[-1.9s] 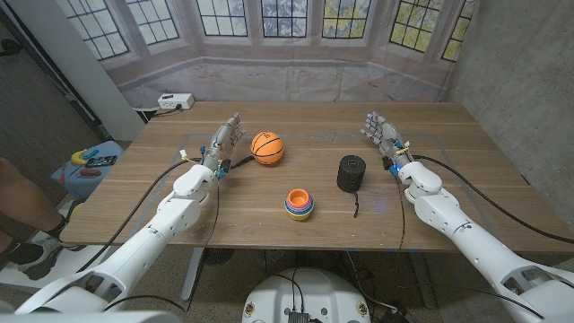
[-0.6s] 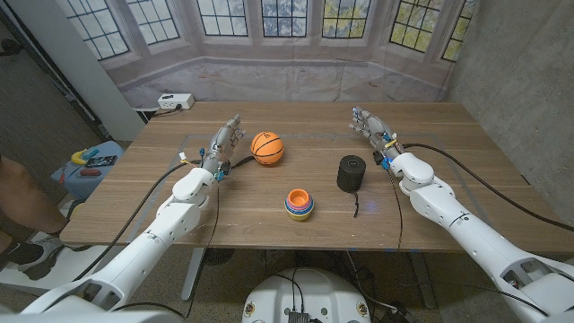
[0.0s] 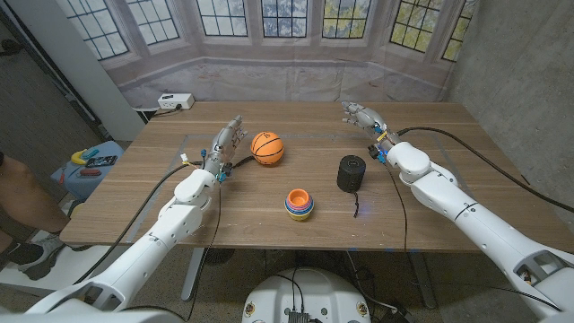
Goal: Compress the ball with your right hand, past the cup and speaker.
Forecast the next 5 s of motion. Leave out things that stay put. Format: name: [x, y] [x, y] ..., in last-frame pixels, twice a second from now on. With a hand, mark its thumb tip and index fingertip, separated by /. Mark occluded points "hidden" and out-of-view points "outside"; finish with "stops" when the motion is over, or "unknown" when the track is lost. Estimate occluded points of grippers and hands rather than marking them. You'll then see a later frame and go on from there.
left robot hand: [239, 117]/[240, 120] [237, 118]/[239, 121] [231, 118]/[233, 122] [225, 119]/[227, 123] [220, 118]/[221, 123] [215, 119]/[217, 123] [213, 119]/[213, 124] [210, 122]/[212, 126] [210, 125]/[211, 128] [212, 127]/[213, 130] [213, 129]/[214, 132]
right robot hand: [344, 109]/[343, 103] [335, 108]/[330, 102] [319, 112]/[319, 105] [304, 116]/[307, 108] [293, 123]/[295, 112] [284, 128]/[283, 115] [267, 135]/[272, 117] [255, 139]/[258, 116] [248, 141]/[248, 115] [245, 145]/[240, 116] [248, 149]/[242, 119]

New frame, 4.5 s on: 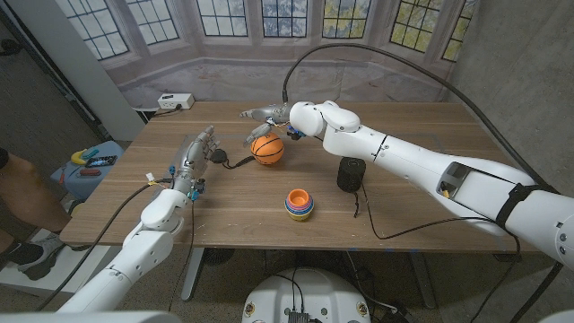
left robot hand: [212, 127]/[213, 130] [213, 129]/[214, 132] [215, 131]/[216, 134] [216, 133]/[218, 135] [219, 135]/[220, 137] [224, 135]/[222, 138] [227, 138]/[223, 139] [230, 139]/[223, 139] stops
right robot hand: [245, 145]/[240, 116] [248, 149]/[242, 119] [252, 152]/[244, 122] [254, 156]/[244, 126] [257, 160]/[244, 131] [261, 161]/[245, 133] [262, 163]/[245, 135] [263, 164]/[246, 137] stops

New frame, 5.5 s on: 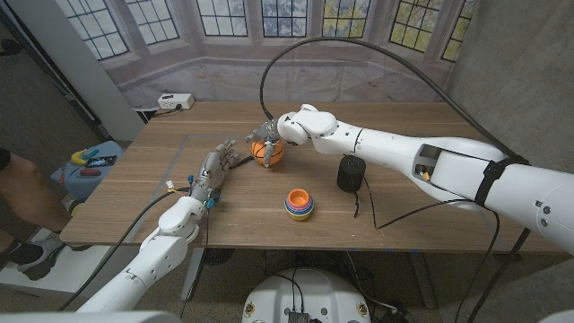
small orange basketball: [267, 149] [268, 149] [269, 150] [270, 150] [268, 148] [268, 146] [268, 144] [269, 141] [270, 137] [272, 131] [275, 127]
right robot hand: [266, 166]/[246, 140] [267, 166]/[247, 140] [269, 165]/[249, 139] [269, 165]/[250, 139] [267, 163]/[249, 137] [266, 161]/[249, 133] [265, 158]/[250, 130] [265, 155]/[252, 125] [265, 149]/[254, 121] [267, 142]/[258, 115] [270, 136]/[262, 110]

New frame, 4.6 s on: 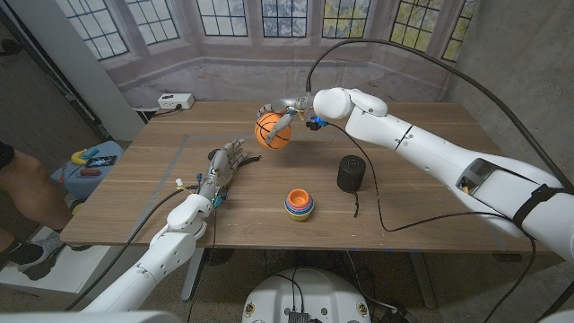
small orange basketball: [273, 130] [276, 126] [279, 121] [283, 117] [288, 112] [293, 107] [299, 104] [306, 102] [313, 101] [319, 100] [326, 100]
left robot hand: [243, 140]/[237, 139] [240, 138]/[235, 137] [237, 135]/[233, 135] [234, 133]/[231, 134] [231, 130]/[228, 131] [230, 127]/[227, 129] stops
right robot hand: [267, 141]/[258, 114] [270, 134]/[263, 109] [273, 128]/[267, 104] [276, 121]/[272, 99] [281, 113]/[279, 94] [288, 106]/[287, 89] [295, 100]/[297, 86] [302, 97]/[306, 84] [310, 96]/[314, 85] [318, 94]/[322, 86] [326, 93]/[330, 87]

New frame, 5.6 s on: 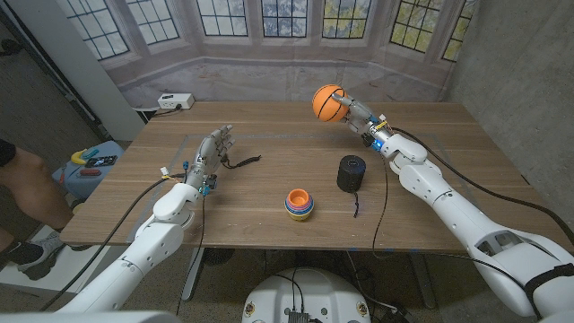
small orange basketball: [331, 103] [334, 106] [337, 107] [338, 109] [339, 110] [340, 110] [342, 110] [345, 112] [347, 114] stops
left robot hand: [231, 126]/[226, 127] [232, 126]/[227, 126] [234, 127]/[229, 126] [235, 127]/[230, 127] [237, 127]/[231, 127] [238, 128]/[233, 128] stops
right robot hand: [333, 95]/[337, 89] [337, 97]/[340, 91] [340, 99]/[343, 93] [341, 101]/[345, 95] [342, 102]/[346, 96] [344, 103]/[348, 96] [345, 103]/[349, 97] [347, 105]/[352, 98] [349, 107]/[354, 101] stops

